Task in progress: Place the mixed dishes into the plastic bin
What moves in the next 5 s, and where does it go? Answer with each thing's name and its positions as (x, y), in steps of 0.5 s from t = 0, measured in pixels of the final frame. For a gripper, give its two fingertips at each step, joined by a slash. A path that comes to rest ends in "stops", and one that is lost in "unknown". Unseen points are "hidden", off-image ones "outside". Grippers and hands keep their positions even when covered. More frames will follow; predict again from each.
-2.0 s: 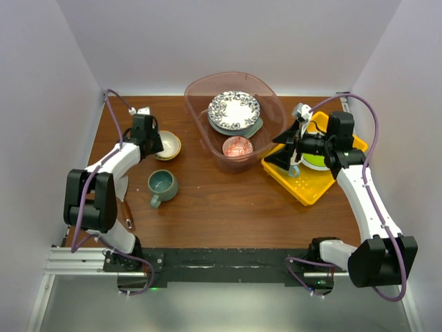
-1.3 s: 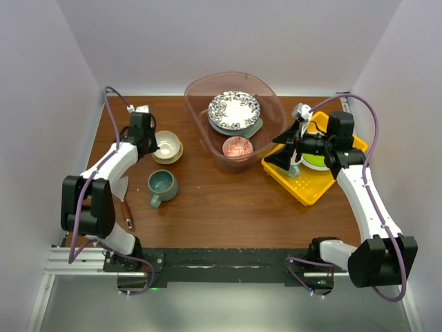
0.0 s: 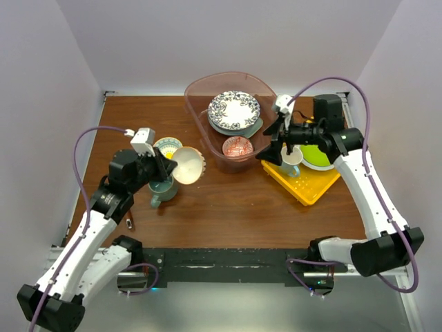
cream bowl: (188, 165) (203, 174) (218, 174) (228, 165) (231, 161) (240, 155) (246, 148) (241, 141) (237, 141) (238, 143) (238, 145)
robot's left gripper: (174, 162)/(175, 162) (191, 173)/(192, 173) (204, 170)/(205, 170) (212, 162)/(213, 162) (213, 160)/(215, 160) (187, 155)/(213, 159) (165, 157)/(192, 164) (157, 164)/(184, 170) (151, 164)/(179, 169) stops
robot's right gripper: (256, 156)/(263, 134) (244, 165)/(251, 143) (240, 164)/(249, 143) (234, 162)/(247, 145) (239, 148)/(240, 147) (248, 144)/(249, 143) (251, 144)/(252, 143) (244, 127)/(245, 127) (244, 137)/(245, 137) (247, 140)/(249, 138) (244, 141)/(254, 134)

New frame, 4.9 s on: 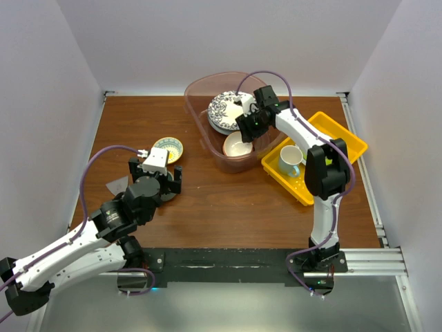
robot's left gripper: (150, 164)/(178, 169) (150, 163)/(178, 168) (151, 160)/(178, 164) (157, 161)/(183, 164) (154, 154)/(177, 153) (153, 153)/(175, 150) (152, 148)/(173, 144) (149, 144)/(169, 139) (147, 150)/(162, 147) (156, 154)/(157, 154) (150, 147)/(150, 147)
robot's right gripper: (244, 141)/(252, 135) (247, 137)/(263, 122) (267, 148)/(283, 131) (266, 154)/(279, 137) stops

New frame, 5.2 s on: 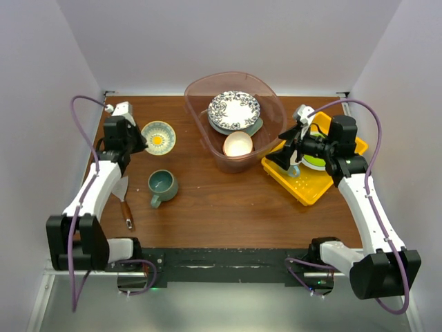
patterned bowl with yellow centre: (158, 138) (154, 144) (172, 152) (191, 158) (214, 156) (231, 152) (237, 148) (239, 139) (239, 134) (237, 139) (238, 143)
robot's left gripper: (144, 140)/(144, 140) (139, 147)/(139, 147) (147, 150)/(147, 150) (176, 158)/(176, 158) (198, 153)/(198, 153) (218, 150)/(218, 150) (219, 148)/(219, 148) (185, 141)/(213, 146) (158, 158)/(185, 166) (152, 159)/(179, 166) (152, 159)/(179, 166)
robot's right gripper: (266, 155)/(278, 136) (267, 157)/(278, 137) (265, 158)/(275, 140) (252, 160)/(261, 137) (251, 155)/(263, 135) (238, 152)/(255, 135) (246, 138)/(246, 137) (252, 129)/(253, 129) (247, 125)/(247, 125) (246, 132)/(246, 132) (248, 133)/(252, 129)

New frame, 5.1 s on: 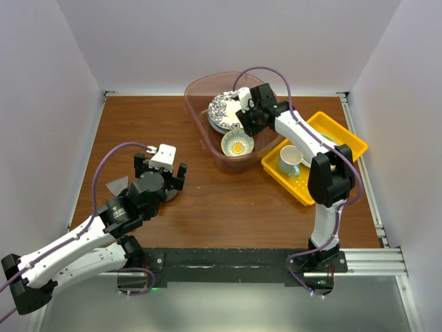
robot's left gripper: (152, 159)/(179, 166) (151, 159)/(179, 166) (152, 158)/(179, 166) (154, 160)/(181, 167) (155, 160)/(182, 168) (157, 160)/(183, 168) (157, 160)/(184, 168) (158, 160)/(184, 169) (157, 160)/(183, 168) (160, 162)/(186, 168) (151, 168)/(174, 165)
robot's right gripper: (247, 132)/(253, 128) (249, 138)/(260, 130) (255, 139)/(270, 124) (266, 152)/(279, 136) (266, 153)/(278, 137) stops

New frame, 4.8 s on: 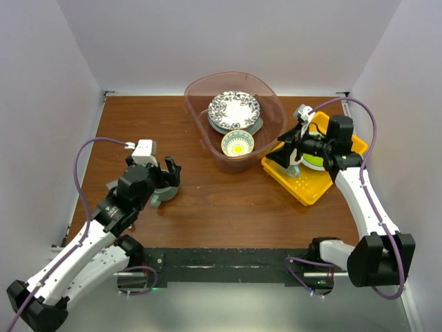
teal ceramic mug: (163, 187) (163, 187) (163, 187) (165, 187) (169, 186) (170, 186) (172, 185) (173, 185) stops
robot's left gripper: (154, 165)/(179, 166) (148, 177)/(171, 171) (145, 183)/(155, 179) (149, 184)/(152, 184) (152, 185)/(152, 185) (154, 183)/(154, 183) (156, 183)/(156, 183) (157, 181)/(157, 181) stops

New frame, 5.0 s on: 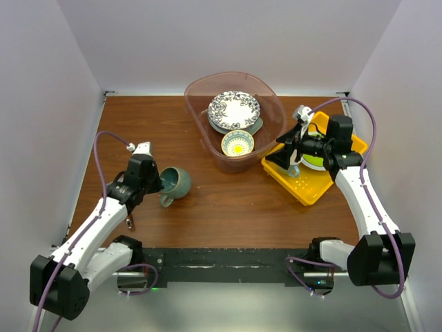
teal ceramic mug: (175, 185) (186, 174) (199, 162) (210, 148) (222, 136) (233, 128) (234, 134) (234, 139) stops
robot's left gripper: (159, 181)/(159, 181) (165, 169)/(165, 169) (183, 155)/(183, 155) (195, 139)/(195, 139) (209, 127)/(209, 127) (222, 120)/(223, 120) (225, 126)/(225, 126) (223, 130)/(224, 130) (223, 123)/(234, 127) (192, 102)/(218, 112) (141, 132)/(169, 139)
robot's right gripper: (266, 156)/(276, 140) (266, 156)/(276, 140) (266, 157)/(276, 141) (266, 157)/(276, 141) (266, 157)/(276, 141) (266, 157)/(276, 141) (267, 157)/(277, 140) (267, 156)/(277, 140) (268, 156)/(278, 140) (278, 151)/(290, 135) (292, 131)/(314, 120)

